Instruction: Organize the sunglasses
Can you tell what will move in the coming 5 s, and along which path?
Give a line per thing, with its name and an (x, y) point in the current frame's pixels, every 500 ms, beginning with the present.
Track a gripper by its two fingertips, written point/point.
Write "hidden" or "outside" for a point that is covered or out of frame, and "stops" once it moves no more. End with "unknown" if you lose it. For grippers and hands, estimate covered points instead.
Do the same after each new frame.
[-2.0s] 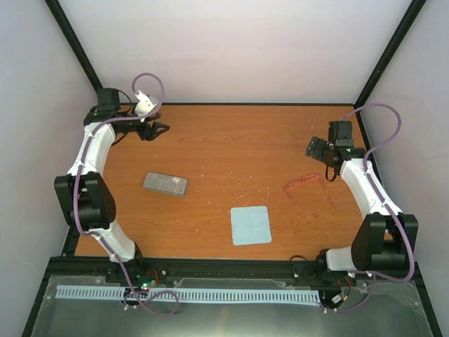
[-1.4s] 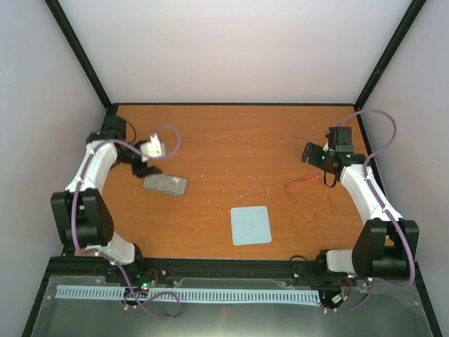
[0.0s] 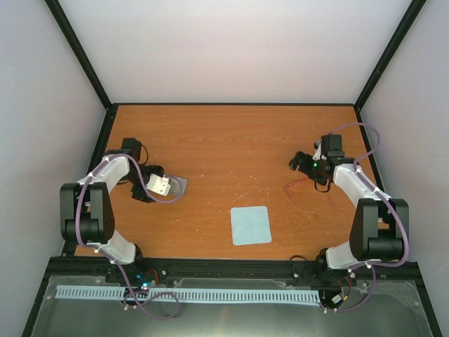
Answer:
grey glasses case with green lining: (166, 184) (166, 184) (166, 184) (166, 185) (174, 164) (193, 125) (205, 105) (207, 104) (208, 103) (210, 104) (212, 103)
robot's left gripper: (164, 179)/(155, 200) (164, 174)/(157, 195) (166, 174)/(159, 195) (165, 177)/(161, 191) (170, 167)/(168, 182) (190, 110)/(193, 119) (207, 106)/(205, 107) (208, 107)/(206, 107) (208, 107)/(205, 107) (210, 109)/(207, 108) (213, 108)/(210, 108)
robot's right gripper: (291, 164)/(312, 175) (289, 164)/(310, 175) (289, 165)/(309, 176) (288, 165)/(308, 176) (285, 150)/(305, 160) (260, 108)/(270, 111) (217, 80)/(230, 79) (216, 100)/(230, 102) (214, 103)/(223, 107) (212, 100)/(218, 102) (213, 100)/(217, 102)

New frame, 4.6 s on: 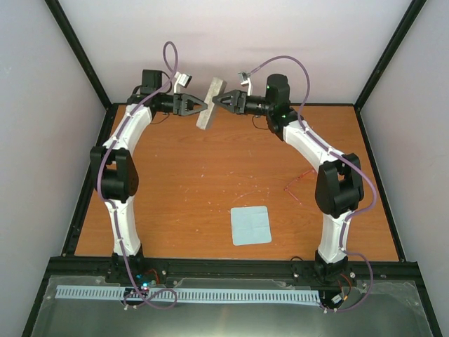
grey glasses case with green lining: (211, 104) (213, 103) (213, 105) (212, 106) (212, 107) (212, 108) (214, 104) (214, 98) (215, 99) (214, 100) (215, 115)
robot's left gripper: (211, 108)/(208, 108) (212, 108)/(209, 107) (213, 105)/(208, 106) (212, 106)/(210, 109) (210, 103)/(209, 107) (200, 103)/(201, 106) (190, 107)/(189, 109) (200, 110)/(199, 114) (204, 113)/(204, 116) (203, 113)/(204, 114) (201, 105)/(202, 107)
robot's right gripper: (213, 100)/(218, 102) (213, 99)/(217, 101) (212, 102)/(217, 104) (212, 102)/(218, 104) (215, 102)/(221, 104) (214, 106)/(220, 108) (219, 100)/(224, 101) (219, 96)/(224, 97) (219, 97)/(224, 99) (218, 99)/(223, 100) (220, 103)/(231, 105)

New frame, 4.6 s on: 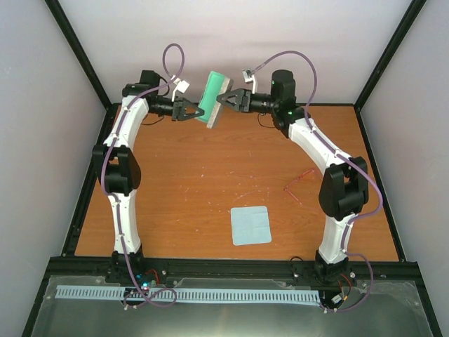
grey glasses case with green lining: (214, 100) (215, 119) (216, 138) (220, 150) (226, 154) (230, 147) (229, 142) (226, 138) stops
robot's left gripper: (204, 113)/(204, 114) (200, 106)/(201, 108) (200, 130)/(200, 133) (210, 139)/(210, 142) (213, 142)/(213, 145) (217, 131)/(217, 134) (217, 133)/(217, 136) (217, 127)/(217, 138) (218, 118)/(219, 123) (214, 112)/(214, 112) (220, 133)/(220, 134)
robot's right gripper: (218, 99)/(223, 99) (230, 109)/(243, 113) (281, 114)/(300, 122) (281, 118)/(301, 126) (281, 121)/(300, 130) (280, 126)/(300, 134) (280, 126)/(299, 135) (280, 127)/(300, 136) (280, 127)/(300, 135) (285, 129)/(293, 132) (283, 132)/(290, 135)

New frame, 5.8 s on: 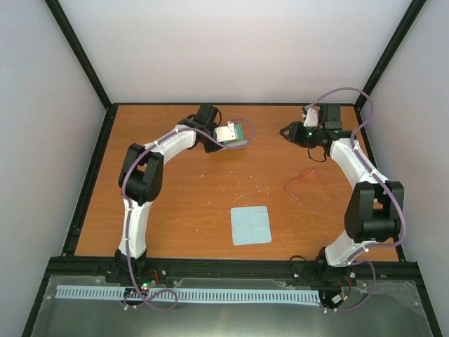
grey glasses case with green lining: (227, 137) (227, 141) (226, 146) (225, 150) stops
robot's left gripper: (222, 142)/(222, 143) (221, 158)/(222, 159) (210, 160)/(210, 161) (210, 141)/(211, 148) (231, 161)/(232, 166) (232, 188)/(233, 192) (229, 183)/(230, 188) (227, 181)/(229, 186) (225, 182)/(227, 187) (227, 187)/(229, 192) (229, 197)/(231, 200)
robot's right gripper: (281, 132)/(288, 135) (281, 136)/(287, 138) (280, 138)/(286, 141) (270, 144)/(274, 146) (266, 176)/(272, 177) (265, 212)/(274, 213) (265, 207)/(272, 207) (261, 208)/(268, 208) (263, 209)/(264, 208) stops

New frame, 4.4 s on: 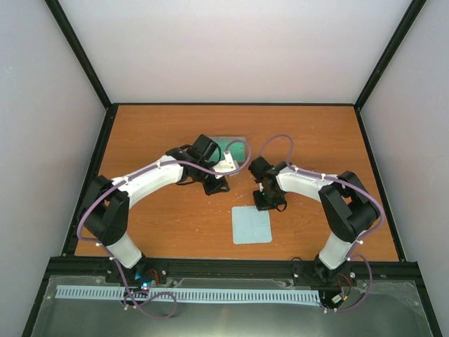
light blue cleaning cloth: (251, 225) (253, 223) (253, 223) (253, 222) (253, 222) (253, 222) (255, 220) (253, 203) (251, 200) (251, 202) (251, 207)
robot's left gripper: (227, 186)/(228, 190) (229, 196)/(230, 199) (233, 202)/(234, 205) (237, 205)/(238, 208) (238, 205)/(239, 208) (239, 207)/(240, 208) (240, 206)/(240, 206) (238, 187)/(238, 187) (238, 185)/(238, 185) (237, 189)/(237, 189) (238, 202)/(238, 202)
robot's right gripper: (265, 208)/(265, 208) (266, 207)/(267, 207) (266, 206)/(267, 206) (267, 206)/(267, 206) (268, 206)/(269, 206) (268, 206)/(269, 206) (270, 203)/(271, 203) (268, 187)/(269, 187) (267, 187)/(268, 186) (266, 193)/(267, 193) (268, 198)/(269, 198)

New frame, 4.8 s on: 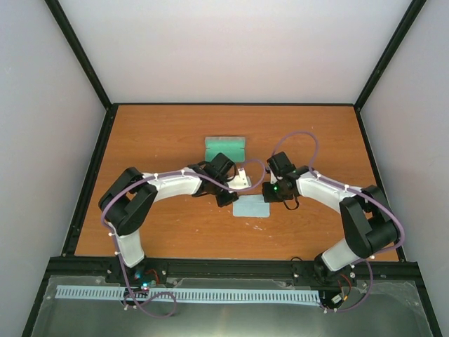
robot's left gripper: (238, 199)/(238, 199) (238, 202)/(238, 202) (236, 206)/(237, 207) (236, 207)/(236, 209) (236, 190)/(236, 191) (234, 192)/(235, 194) (234, 194)/(234, 196) (234, 194)/(235, 197) (234, 196)/(236, 202) stops
robot's right gripper: (268, 196)/(269, 196) (268, 203)/(269, 203) (267, 207)/(269, 207) (268, 207)/(271, 207) (263, 197)/(273, 197) (263, 199)/(272, 200) (262, 200)/(271, 200) (266, 200)/(269, 201) stops

